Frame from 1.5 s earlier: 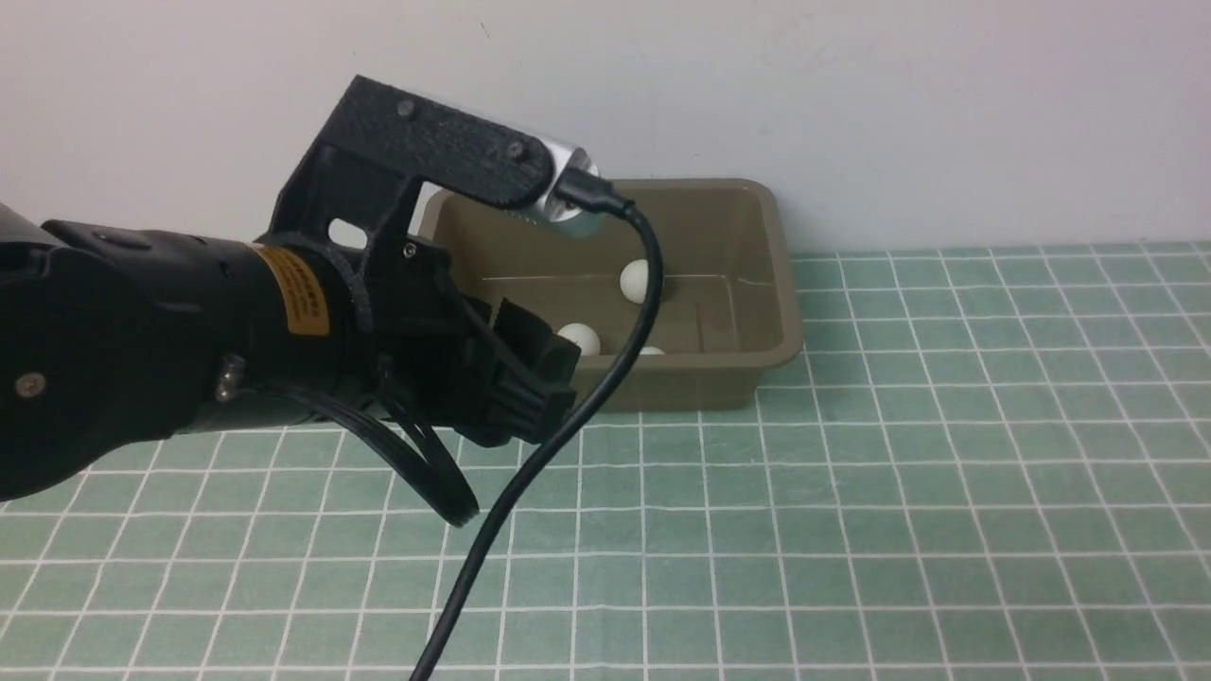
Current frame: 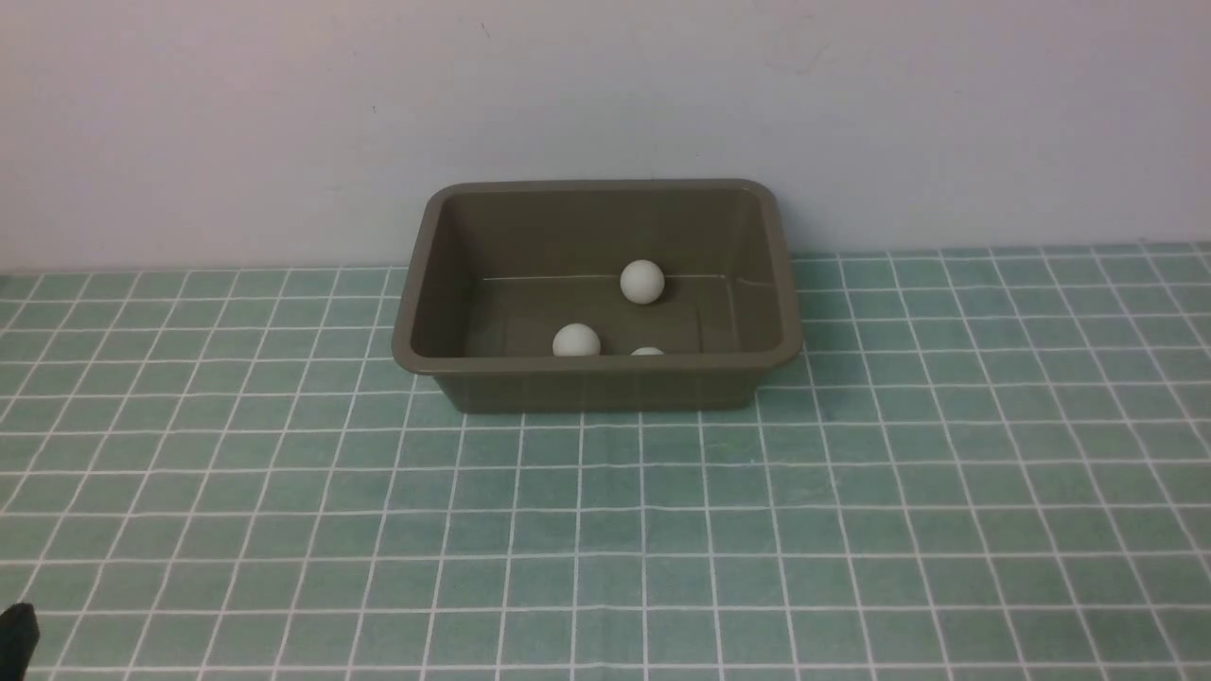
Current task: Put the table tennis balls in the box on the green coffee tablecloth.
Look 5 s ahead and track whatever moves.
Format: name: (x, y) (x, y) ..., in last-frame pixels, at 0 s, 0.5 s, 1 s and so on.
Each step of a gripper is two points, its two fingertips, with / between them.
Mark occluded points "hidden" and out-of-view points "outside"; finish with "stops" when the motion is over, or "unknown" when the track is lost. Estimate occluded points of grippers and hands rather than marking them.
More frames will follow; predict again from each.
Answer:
robot's left gripper: outside/(14, 619) outside/(49, 658) outside outside stops

